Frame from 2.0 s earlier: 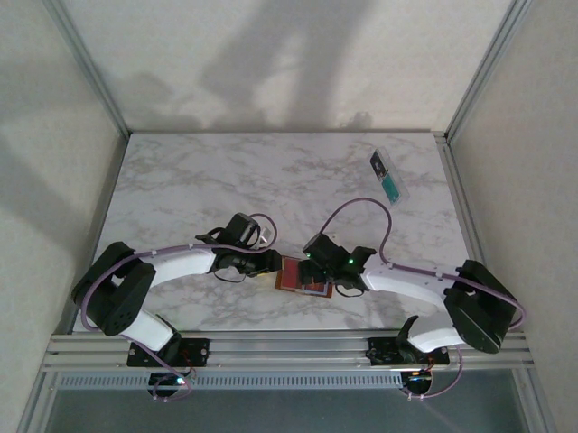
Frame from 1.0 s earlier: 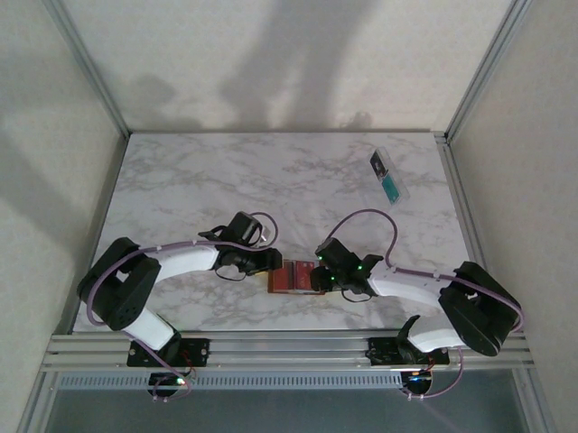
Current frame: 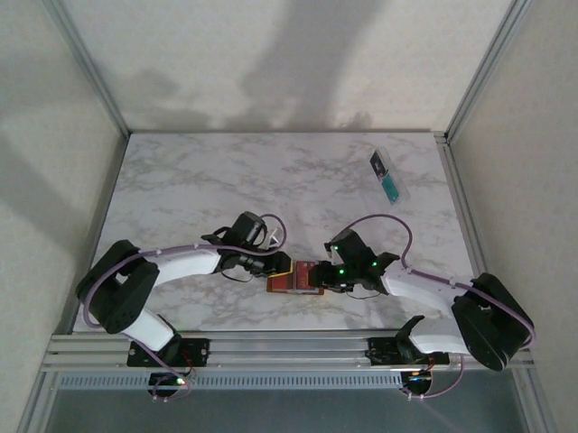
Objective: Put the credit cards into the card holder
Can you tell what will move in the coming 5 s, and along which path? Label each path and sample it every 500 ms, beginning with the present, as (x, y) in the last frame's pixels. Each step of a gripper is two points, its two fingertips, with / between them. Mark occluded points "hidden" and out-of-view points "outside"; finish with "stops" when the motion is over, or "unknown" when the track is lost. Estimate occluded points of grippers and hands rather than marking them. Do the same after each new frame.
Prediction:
robot's left gripper: (287, 270)/(292, 269) (291, 276)/(294, 275) (293, 276)/(296, 275) (294, 275)/(296, 275) (295, 275)/(296, 275) (295, 275)/(296, 275) (294, 274)/(295, 274) (289, 263)/(290, 263) (261, 248)/(263, 246) (251, 252)/(256, 249) (242, 239)/(250, 236)
robot's right gripper: (309, 282)/(318, 284) (309, 283)/(316, 286) (308, 282)/(318, 285) (310, 283)/(319, 286) (310, 283)/(318, 286) (311, 283)/(317, 285) (309, 282)/(314, 283) (301, 277)/(306, 278) (282, 273)/(290, 274) (304, 222)/(318, 222) (372, 188)/(396, 190)

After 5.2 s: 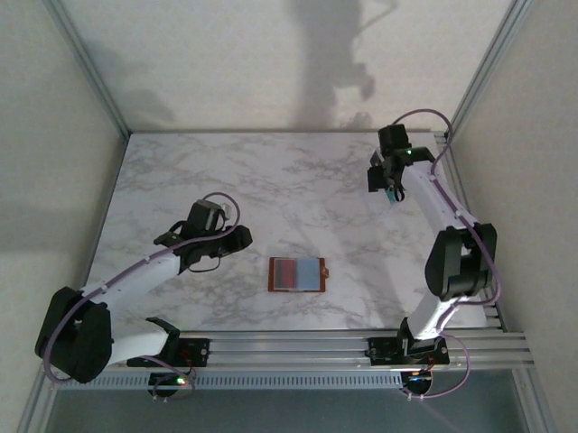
black credit card: (378, 164) (378, 164) (381, 165) (384, 165) (387, 165) (386, 164) (381, 165) (373, 169) (365, 173) (347, 183) (321, 198)
robot's left gripper: (238, 242)/(249, 237) (232, 243)/(245, 238) (229, 247)/(242, 241) (230, 250)/(244, 244) (230, 253)/(244, 248) (231, 253)/(245, 248) (231, 257)/(245, 251) (233, 257)/(247, 252) (243, 249)/(257, 245) (273, 226)/(282, 219) (291, 211)/(295, 203)
robot's right gripper: (378, 185)/(404, 183) (378, 162)/(403, 158) (381, 169)/(405, 163) (387, 166)/(402, 162) (392, 165)/(403, 161) (394, 164)/(402, 161) (393, 164)/(396, 163) (390, 159)/(390, 159) (379, 164)/(379, 164) (338, 201)/(338, 201) (315, 214)/(315, 214)

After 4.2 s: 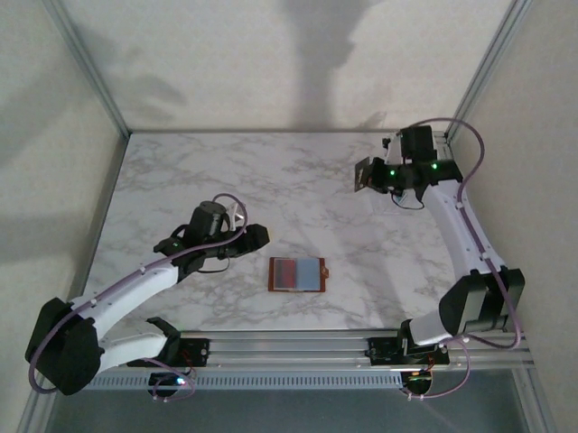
black credit card: (362, 174) (337, 189) (311, 204) (301, 215) (302, 227) (303, 238) (306, 247) (306, 258) (306, 269) (307, 274) (309, 275)
robot's left gripper: (257, 241)/(269, 236) (283, 216)/(289, 208) (293, 208)/(295, 202) (292, 205)/(292, 204) (293, 221)/(293, 221) (297, 231)/(297, 231) (296, 238)/(298, 236) (274, 259)/(285, 254) (266, 271)/(274, 268) (265, 272)/(270, 271) (266, 273)/(269, 271)
robot's right gripper: (362, 180)/(362, 180) (325, 208)/(325, 208) (306, 218)/(306, 218) (302, 216)/(304, 221) (303, 235)/(305, 237) (301, 236)/(304, 239) (306, 241)/(306, 241) (310, 261)/(310, 261) (307, 271)/(307, 271) (304, 272)/(305, 273) (306, 271)/(311, 274)

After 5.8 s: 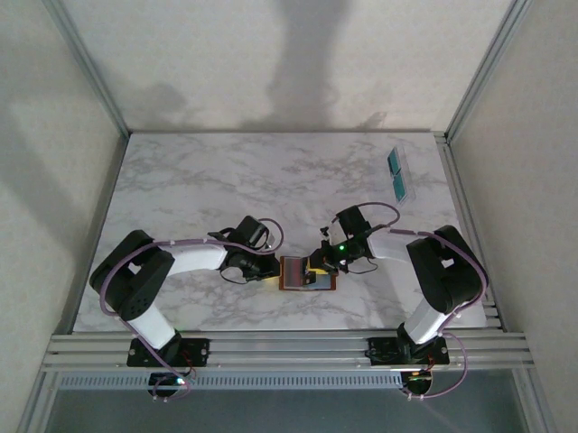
brown leather card holder: (308, 273) (314, 274) (324, 276) stops
black credit card: (309, 272) (317, 274) (326, 275) (326, 274) (327, 276) (325, 276) (319, 275) (317, 275) (314, 275) stops
robot's left gripper: (277, 275)/(279, 275) (278, 275)/(280, 275) (285, 278)/(286, 278) (290, 278)/(291, 278) stops
robot's right gripper: (308, 269)/(309, 270) (311, 270)/(318, 273) (317, 271)/(328, 274) (321, 267)/(330, 270) (325, 273)/(335, 275) (327, 276)/(331, 277) (322, 277)/(325, 278) (329, 278)/(333, 279) (322, 277)/(325, 278) (316, 276)/(321, 278) (329, 274)/(343, 276)

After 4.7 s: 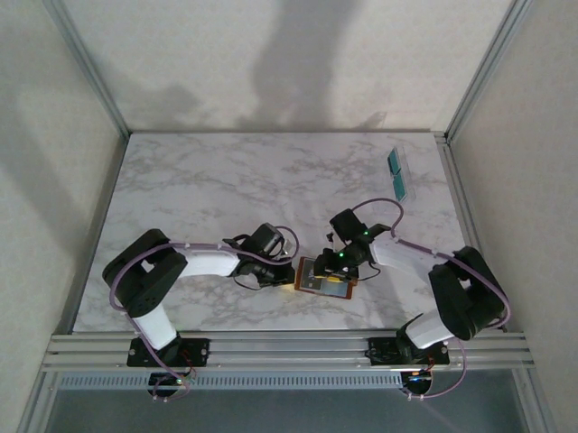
brown leather card holder: (324, 278) (324, 278) (324, 278) (318, 278) (311, 276) (311, 273) (315, 272) (315, 272) (314, 272) stops
black credit card: (312, 275) (312, 274) (311, 274) (305, 276) (298, 274) hidden hidden hidden hidden hidden hidden
robot's left gripper: (294, 281)/(294, 281) (289, 280)/(295, 278) (292, 274)/(303, 272) (296, 273)/(304, 271) (289, 267)/(291, 267) (292, 267)/(300, 265) (306, 263)/(315, 261) (311, 264)/(319, 262) (313, 266)/(323, 263) (312, 268)/(319, 266) (301, 267)/(308, 264)
robot's right gripper: (317, 276)/(327, 278) (339, 276)/(356, 278) (340, 283)/(360, 284) (343, 284)/(351, 285) (327, 280)/(332, 280) (323, 280)/(333, 280) (324, 271)/(335, 271) (334, 270)/(344, 271) (340, 270)/(341, 271) (337, 273)/(338, 273) (335, 270)/(338, 271)

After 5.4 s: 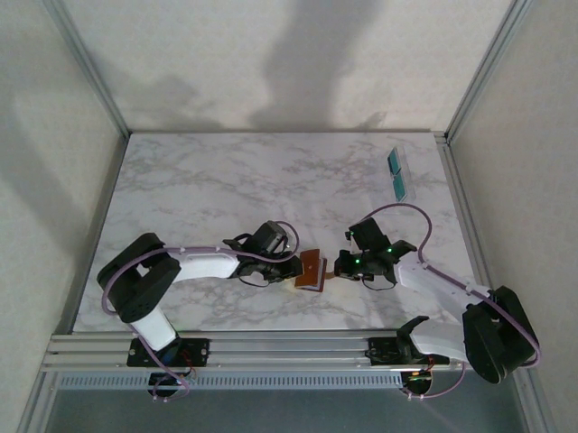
robot's right gripper: (337, 271)/(337, 271) (325, 267)/(325, 267) (320, 268)/(320, 268) (319, 268)/(319, 268) stops

